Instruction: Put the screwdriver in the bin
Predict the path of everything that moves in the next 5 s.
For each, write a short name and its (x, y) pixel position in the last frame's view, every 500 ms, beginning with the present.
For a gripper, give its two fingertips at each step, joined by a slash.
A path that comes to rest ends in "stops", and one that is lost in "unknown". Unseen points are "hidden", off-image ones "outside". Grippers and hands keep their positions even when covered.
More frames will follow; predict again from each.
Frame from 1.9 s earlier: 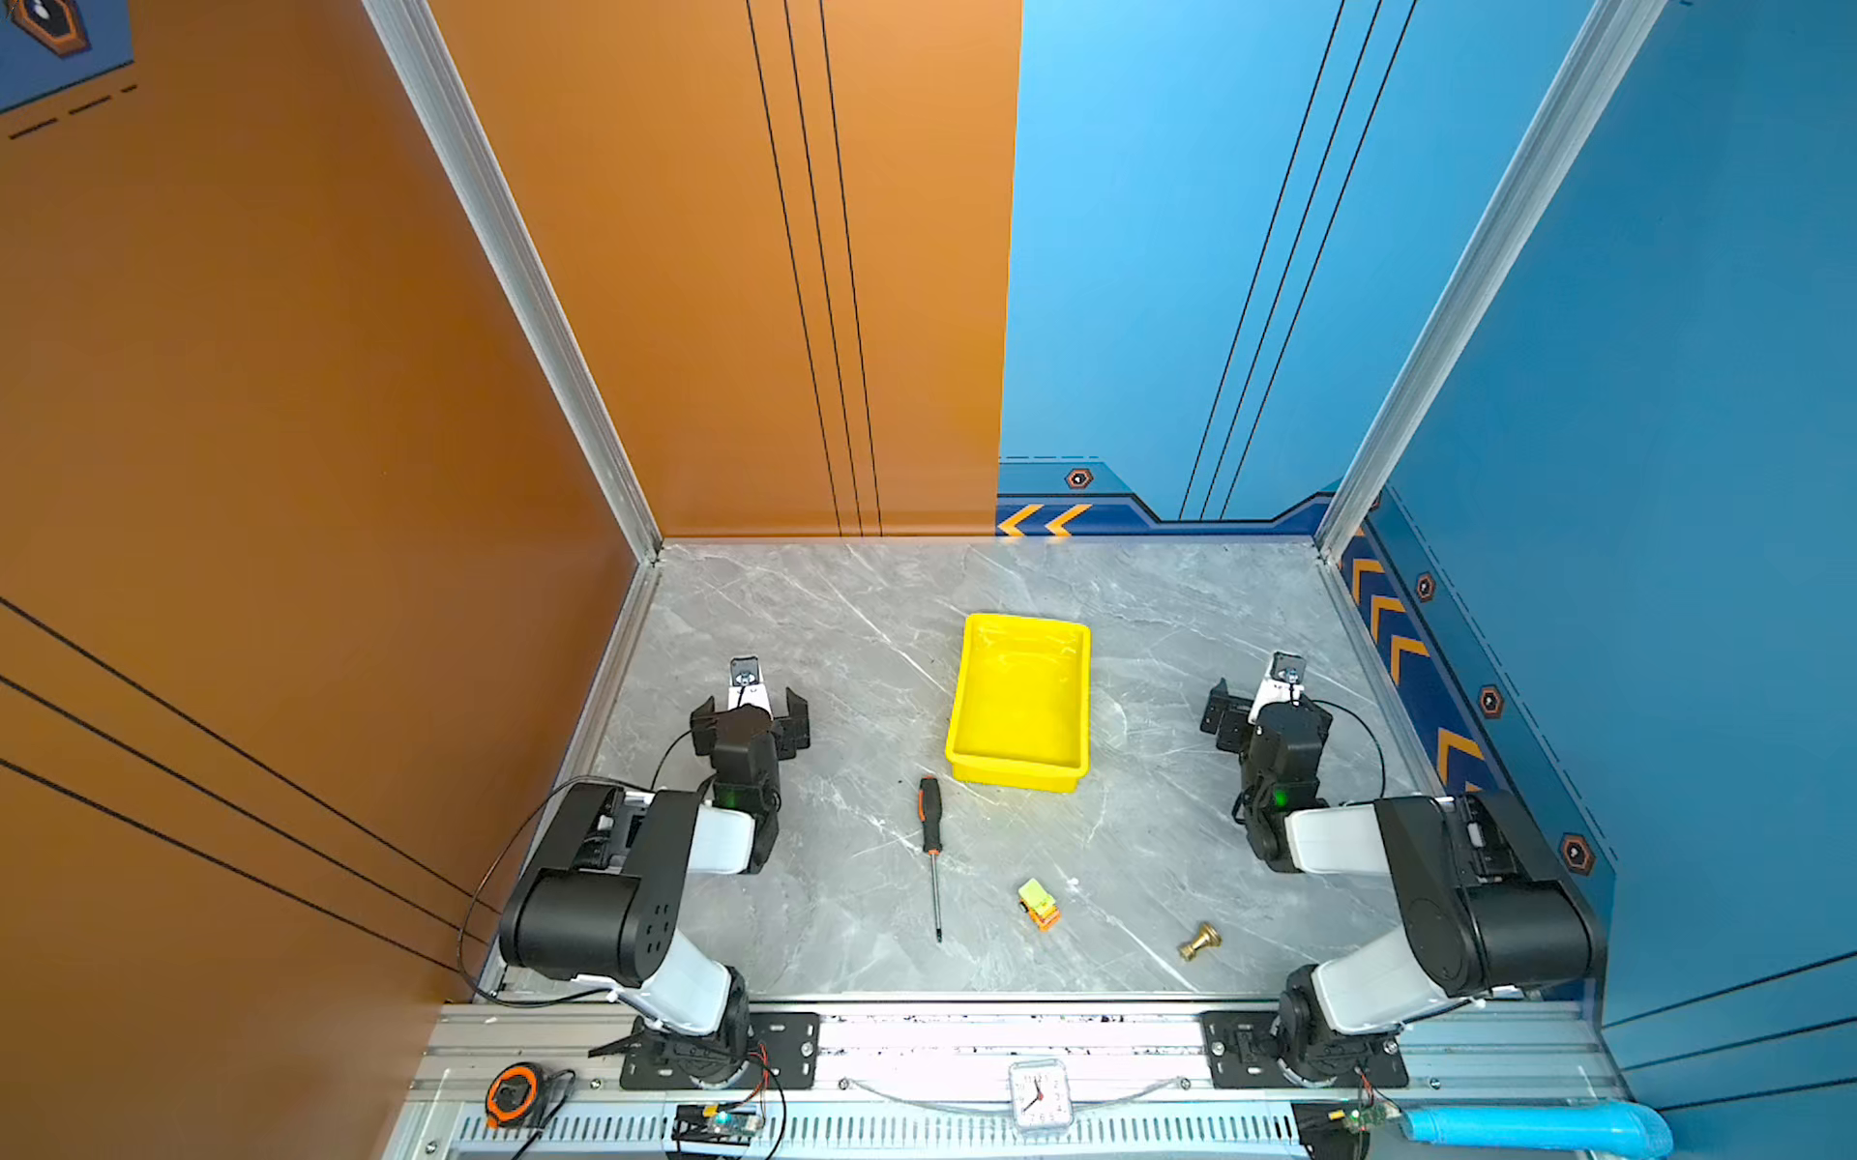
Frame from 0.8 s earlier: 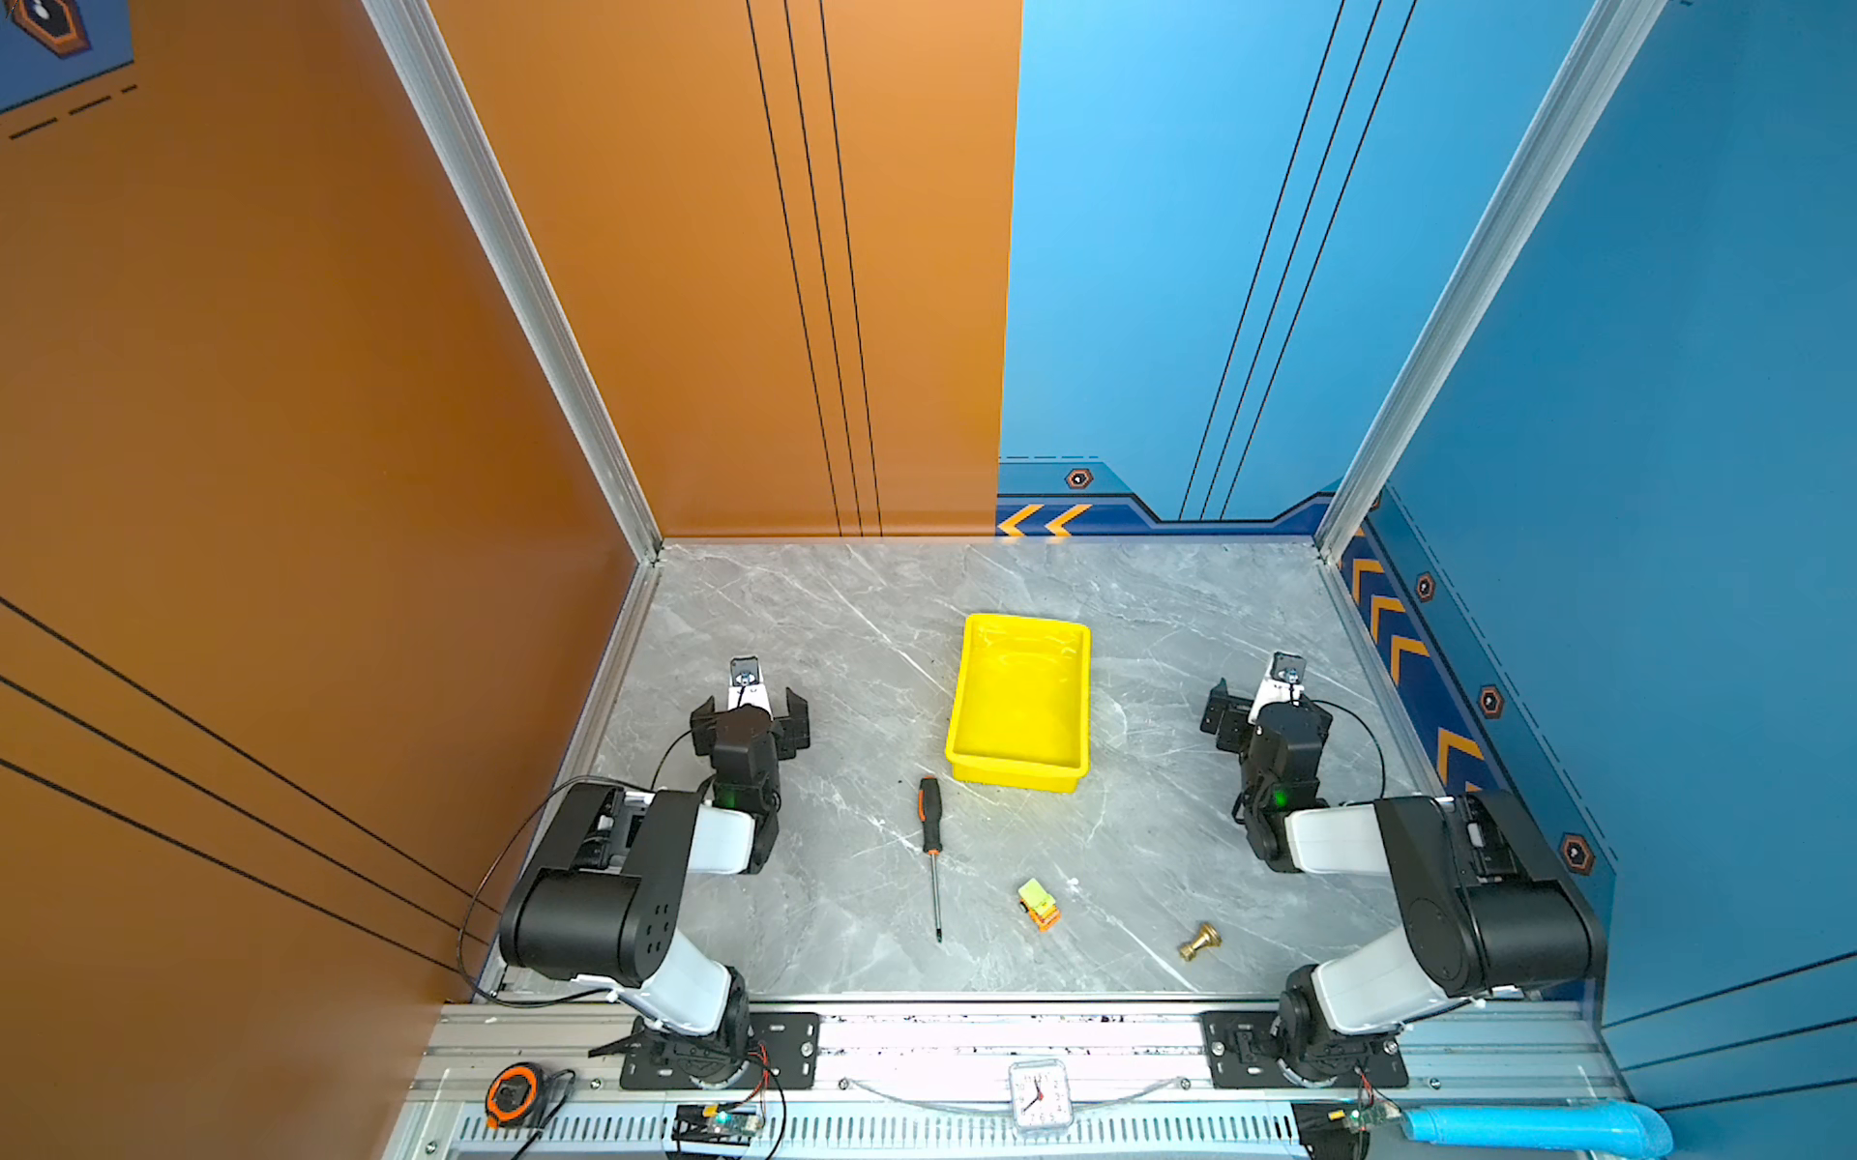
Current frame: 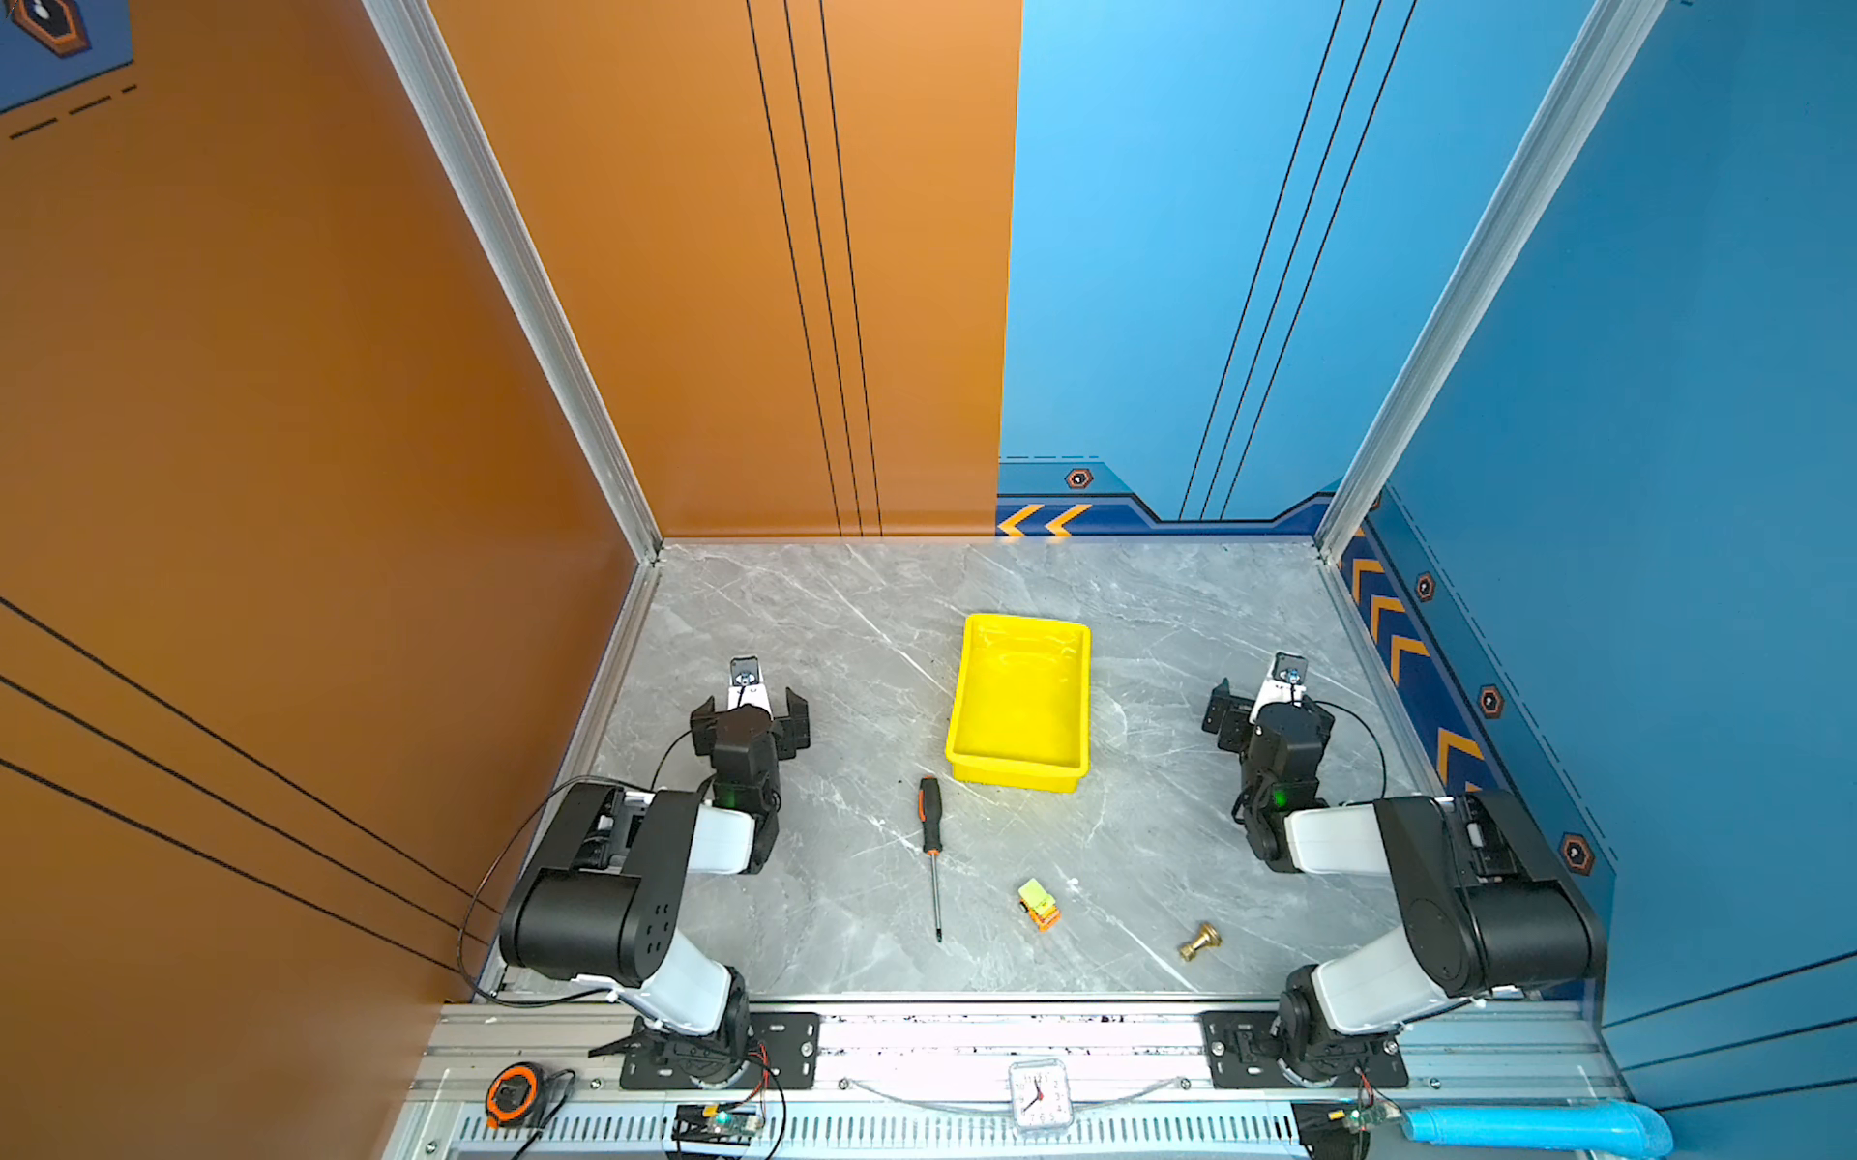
black-handled screwdriver: (931, 847) (931, 847) (931, 847) (931, 847) (931, 847) (931, 847) (931, 847) (926, 850) (914, 839) (914, 776) (984, 698)
robot's left gripper: (715, 701)/(786, 693) (711, 676)/(786, 666) (798, 731)/(874, 720) (860, 818)/(938, 813) (872, 838)/(946, 834) (904, 814)/(961, 811) (915, 819)/(948, 818) (917, 820)/(941, 820) (892, 812)/(916, 811) (893, 735)/(919, 734) (972, 656)/(997, 657)
robot's right gripper: (1227, 683)/(1301, 700) (1240, 668)/(1320, 689) (1201, 613)/(1279, 643) (1063, 717)/(1141, 700) (1052, 795)/(1120, 752) (1094, 794)/(1166, 765) (1111, 782)/(1186, 759) (1117, 777)/(1192, 756) (1120, 766)/(1195, 749) (1139, 741)/(1211, 737) (1146, 735)/(1220, 742)

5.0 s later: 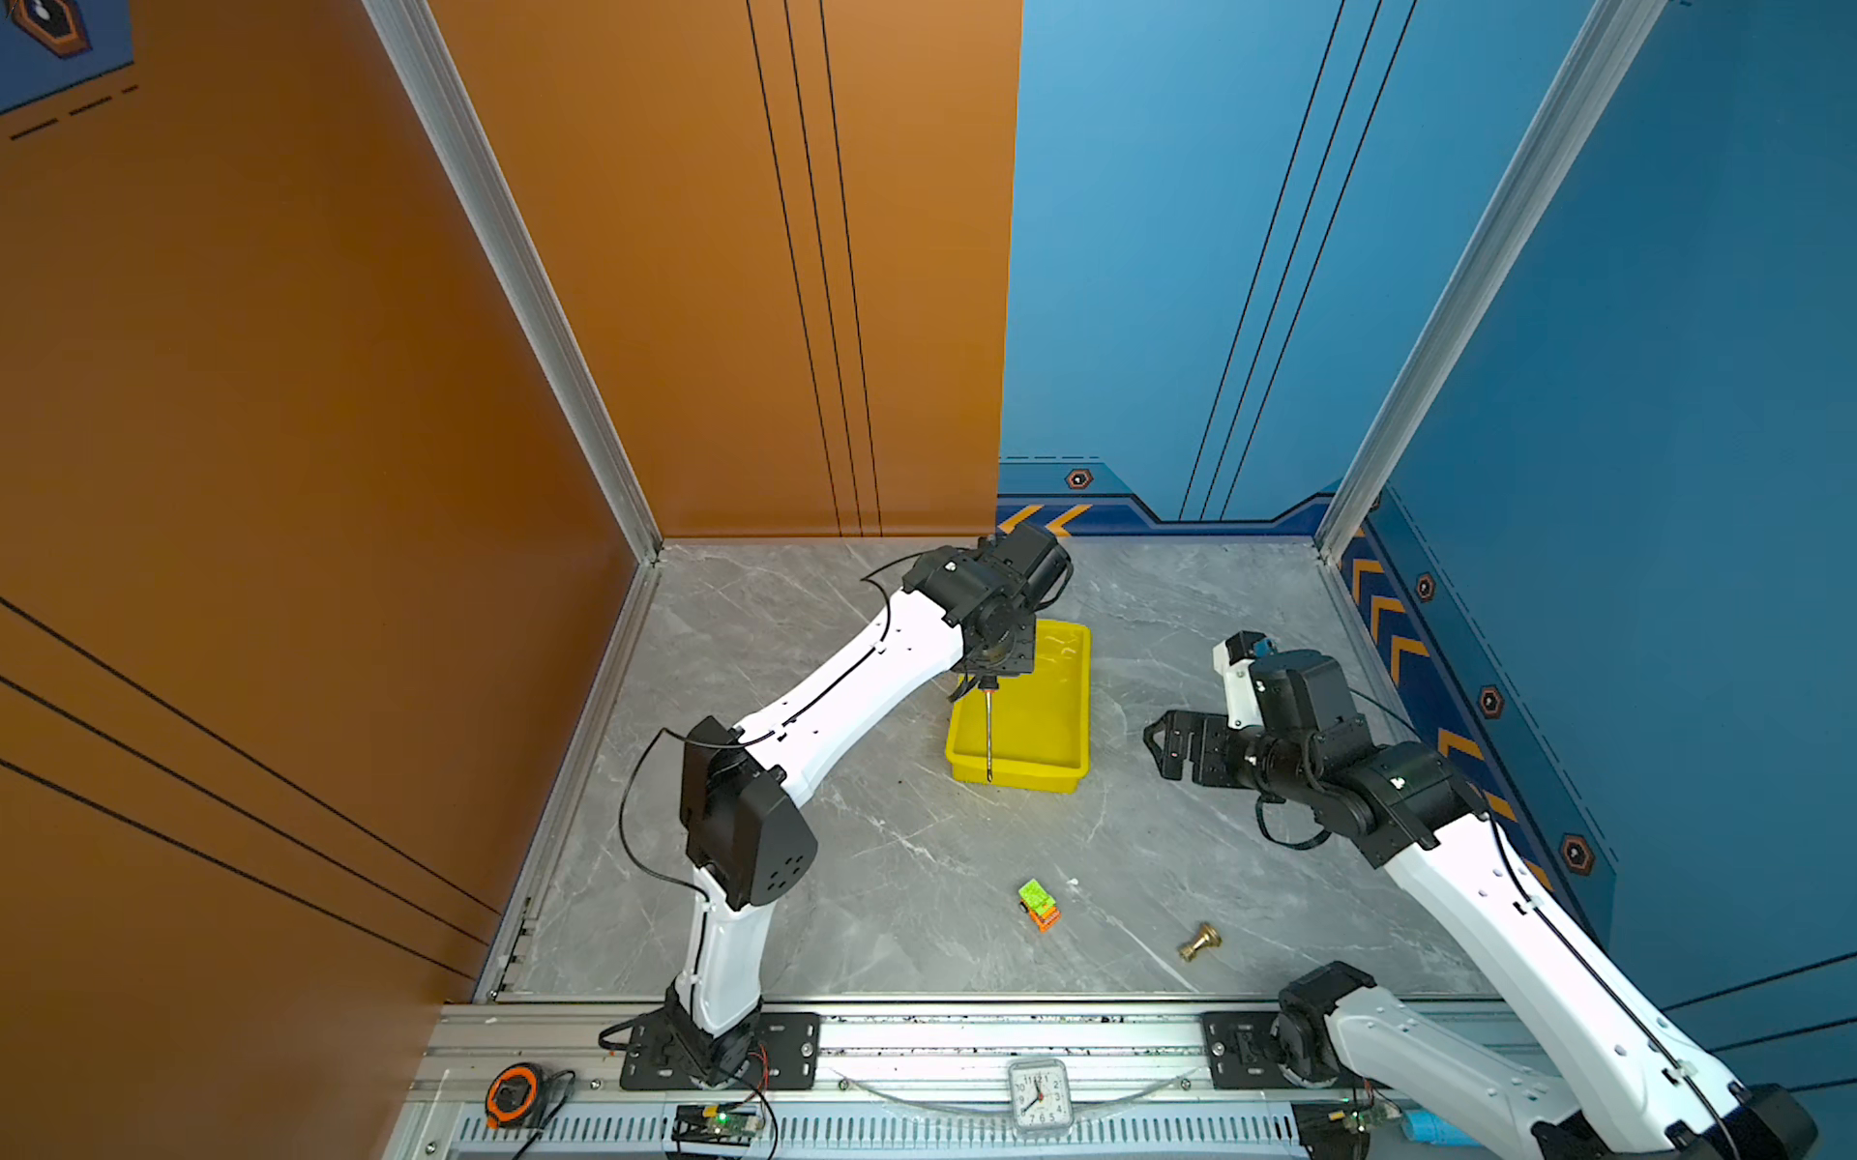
black-handled screwdriver: (989, 693) (1020, 680) (1027, 691) stops
robot's left gripper: (976, 653)/(1001, 654) (1013, 638)/(1035, 640) (1018, 659)/(1039, 661) (1016, 681)/(1037, 684) (1014, 683)/(1035, 685) (1014, 691)/(1035, 693) (1017, 692)/(1037, 694) (1004, 687)/(1052, 693) (1005, 647)/(1079, 658) (939, 671)/(1015, 691) (799, 733)/(879, 741)
robot's right gripper: (1147, 735)/(1221, 742) (1156, 727)/(1235, 736) (1163, 723)/(1243, 732) (1166, 717)/(1247, 724) (1169, 714)/(1252, 718) (1174, 712)/(1256, 716) (1178, 702)/(1261, 706) (1184, 701)/(1267, 705) (1197, 701)/(1282, 705) (1216, 699)/(1304, 710) (1230, 734)/(1315, 745)

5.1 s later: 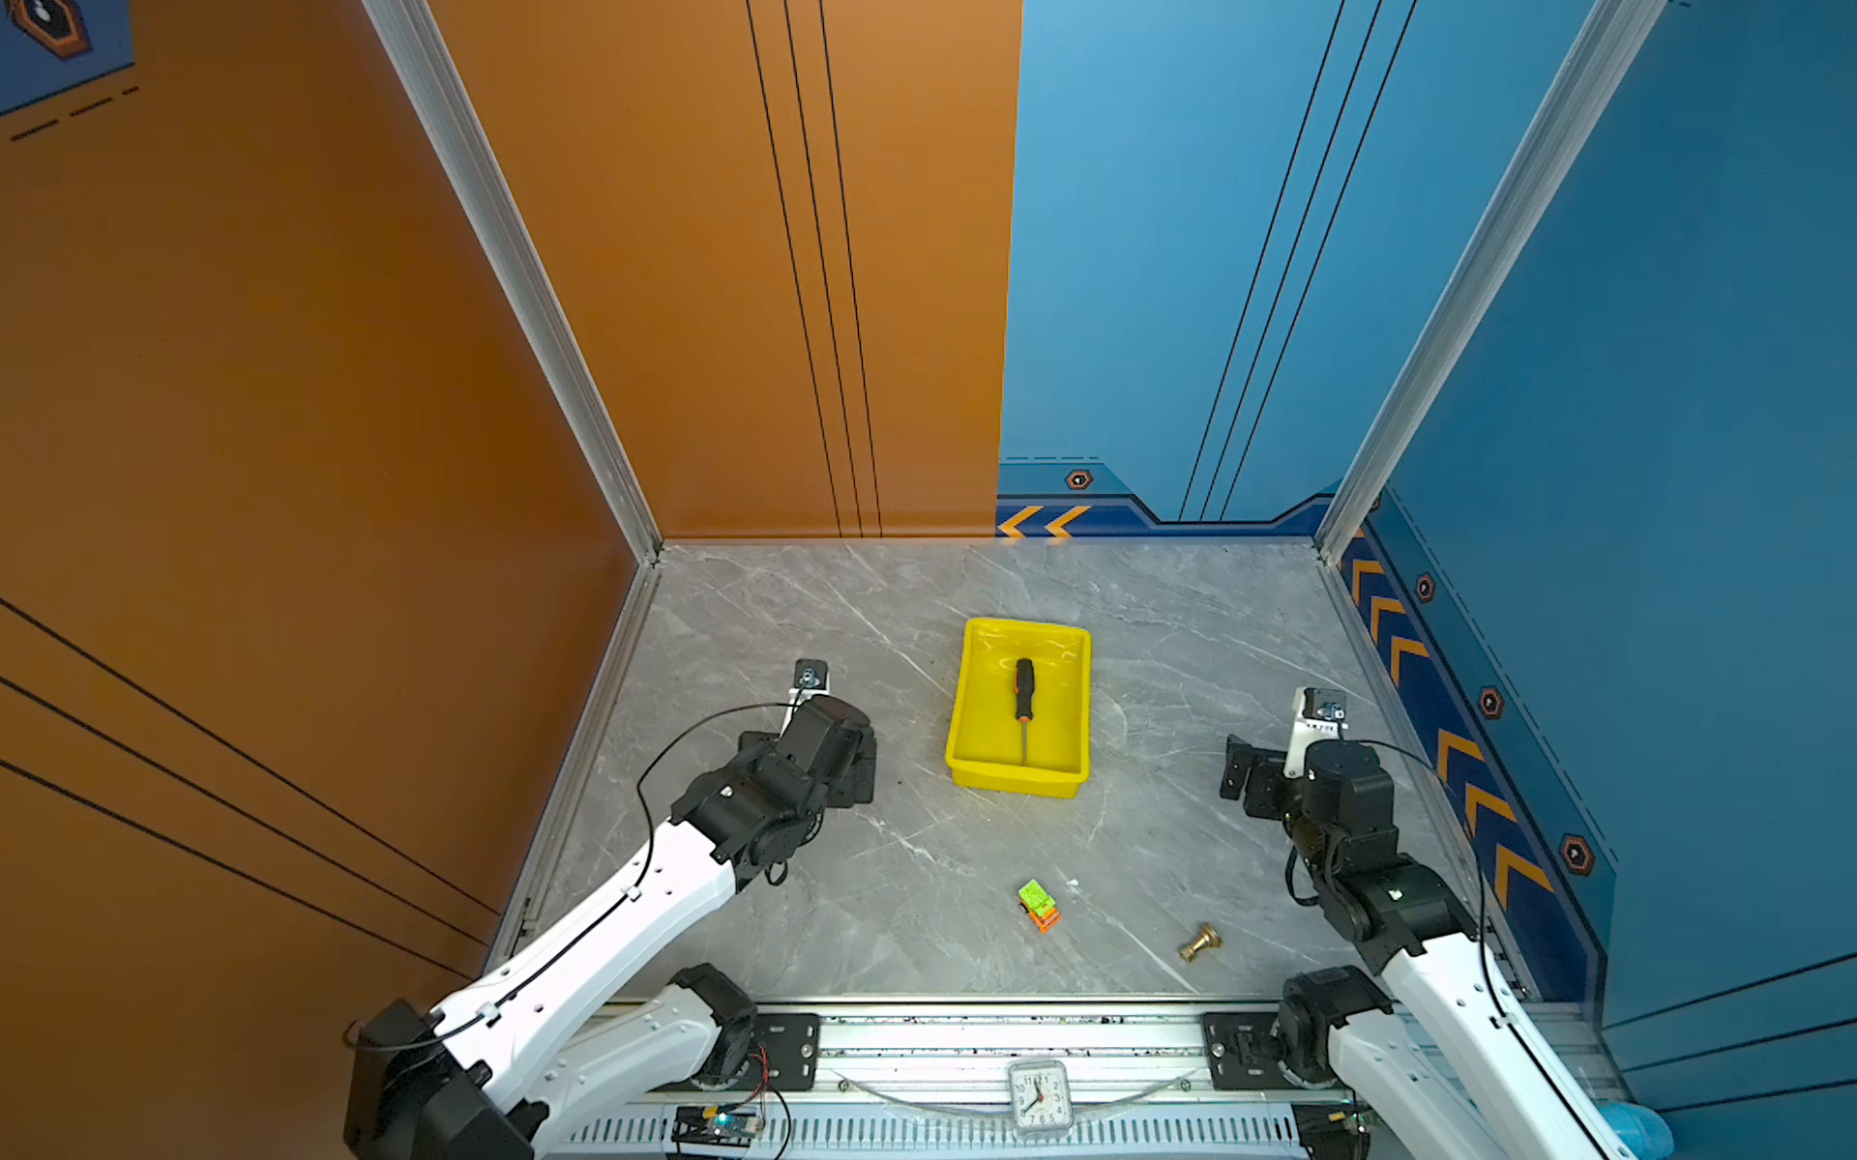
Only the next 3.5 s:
robot's left gripper: (775, 744)/(856, 748) (732, 760)/(812, 760) (713, 746)/(791, 741) (709, 751)/(785, 743) (721, 719)/(792, 714) (727, 699)/(797, 696) stops
robot's right gripper: (1231, 739)/(1315, 750) (1241, 737)/(1321, 754) (1234, 743)/(1312, 759) (1235, 728)/(1312, 744) (1230, 705)/(1304, 722) (1225, 690)/(1298, 707) stops

